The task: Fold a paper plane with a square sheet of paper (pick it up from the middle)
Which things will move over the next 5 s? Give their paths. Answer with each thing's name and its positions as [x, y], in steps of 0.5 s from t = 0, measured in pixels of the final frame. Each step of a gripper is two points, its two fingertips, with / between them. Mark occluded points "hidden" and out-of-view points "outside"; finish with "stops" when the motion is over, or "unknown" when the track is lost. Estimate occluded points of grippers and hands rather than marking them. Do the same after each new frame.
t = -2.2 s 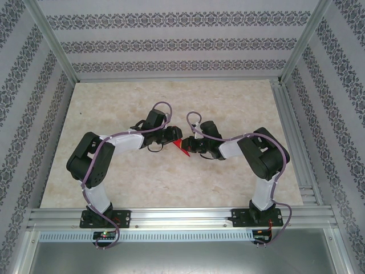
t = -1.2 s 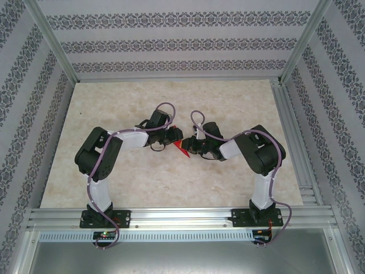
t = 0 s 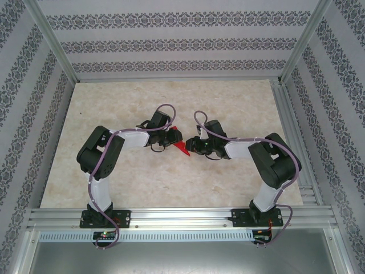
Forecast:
robot's left gripper: [172, 136]/[177, 135] [172, 136]/[177, 135] [172, 136]/[176, 134] [172, 134]/[175, 132] [167, 135]/[171, 133] [165, 135]/[170, 133] [167, 136]/[171, 135] [169, 135]/[173, 134] stops
robot's right gripper: [183, 149]/[186, 150] [180, 150]/[183, 150] [178, 149]/[181, 149] [178, 149]/[178, 149] [175, 146]/[175, 146] [175, 146]/[175, 146] [178, 147]/[178, 147] [179, 147]/[179, 147] [179, 147]/[179, 147] [182, 141]/[187, 143] [188, 143]/[195, 145]

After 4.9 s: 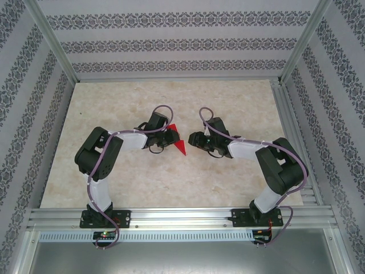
robot's left gripper: [170, 136]/[174, 134] [162, 132]/[169, 129] [160, 136]/[165, 134] [161, 135]/[163, 134] [162, 132]/[162, 131] [161, 133]/[162, 133] [161, 134]/[161, 133] [161, 133]/[161, 133] [159, 134]/[163, 131] [151, 130]/[159, 123] [157, 128]/[165, 124]
robot's right gripper: [188, 142]/[194, 145] [187, 143]/[197, 144] [173, 146]/[182, 143] [171, 149]/[177, 144] [173, 155]/[179, 150] [169, 153]/[175, 145] [168, 149]/[173, 144] [169, 148]/[173, 143] [171, 145]/[171, 145] [175, 143]/[175, 143] [177, 145]/[177, 145]

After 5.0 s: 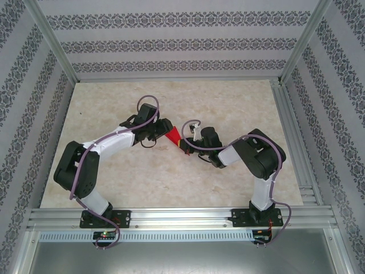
robot's left gripper: [156, 128]/[165, 123] [162, 131]/[168, 128] [166, 133]/[171, 131] [167, 135]/[172, 133] stops
robot's right gripper: [177, 144]/[177, 144] [177, 147]/[177, 147] [177, 147]/[177, 147] [177, 147]/[177, 147] [177, 147]/[177, 147] [177, 146]/[177, 146] [177, 146]/[177, 146] [178, 146]/[179, 147] [180, 150]/[181, 150] [182, 152]/[183, 152] [183, 154]/[184, 154]

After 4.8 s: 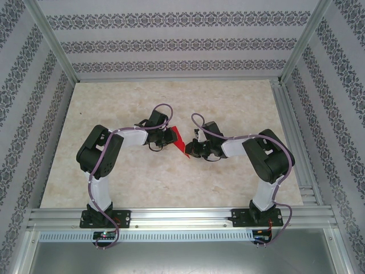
robot's right gripper: [183, 154]/[184, 154] [185, 155]/[186, 155] [188, 154]/[190, 155] [177, 149]/[178, 149] [181, 153]/[181, 153] [182, 154]/[183, 154] [185, 154]/[185, 154] [187, 158]/[188, 158] [182, 148]/[183, 148] [184, 154]/[184, 154] [184, 154]/[184, 154]

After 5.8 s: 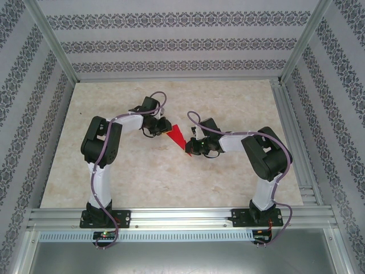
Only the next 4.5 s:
robot's left gripper: [162, 128]/[166, 127] [158, 123]/[161, 122] [157, 119]/[161, 118] [176, 136]/[179, 136] [176, 137]/[178, 137] [164, 130]/[167, 129] [148, 117]/[152, 115] [156, 124]/[168, 122] [167, 134]/[177, 132] [172, 132]/[173, 132]
robot's right gripper: [184, 153]/[184, 153] [184, 153]/[184, 153] [184, 153]/[184, 153] [184, 153]/[184, 153] [184, 153]/[184, 153] [184, 153]/[185, 153] [185, 153]/[187, 153] [195, 130]/[205, 132] [209, 133]/[221, 137] [209, 134]/[221, 138]

